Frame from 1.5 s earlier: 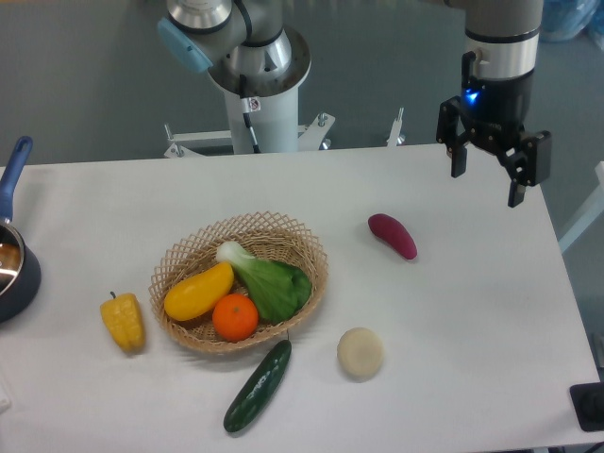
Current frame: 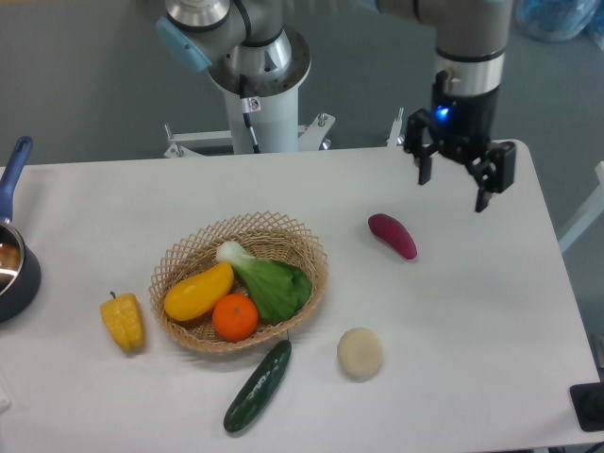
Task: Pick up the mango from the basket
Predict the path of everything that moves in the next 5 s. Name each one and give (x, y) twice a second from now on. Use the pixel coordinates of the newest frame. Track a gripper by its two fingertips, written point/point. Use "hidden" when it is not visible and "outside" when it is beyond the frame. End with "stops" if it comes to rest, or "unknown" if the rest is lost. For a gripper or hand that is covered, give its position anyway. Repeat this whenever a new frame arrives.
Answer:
gripper: (483, 206)/(430, 182) (421, 236)/(365, 216) (345, 272)/(293, 248) (276, 269)/(226, 248) (247, 272)/(203, 247) (243, 282)/(201, 257) (242, 283)/(199, 258) (241, 285)/(199, 260) (237, 286)/(196, 261) (235, 289)/(195, 264) (226, 285)/(204, 272)

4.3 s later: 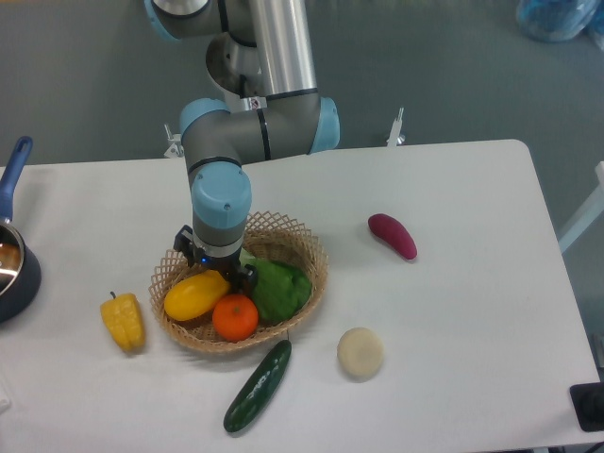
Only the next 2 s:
yellow mango: (198, 293) (196, 296) (197, 299) (214, 307) (230, 314)
gripper: (235, 289)/(194, 264) (228, 286)/(202, 270) (225, 286)/(205, 274) (225, 285)/(205, 273) (263, 306)/(238, 293)

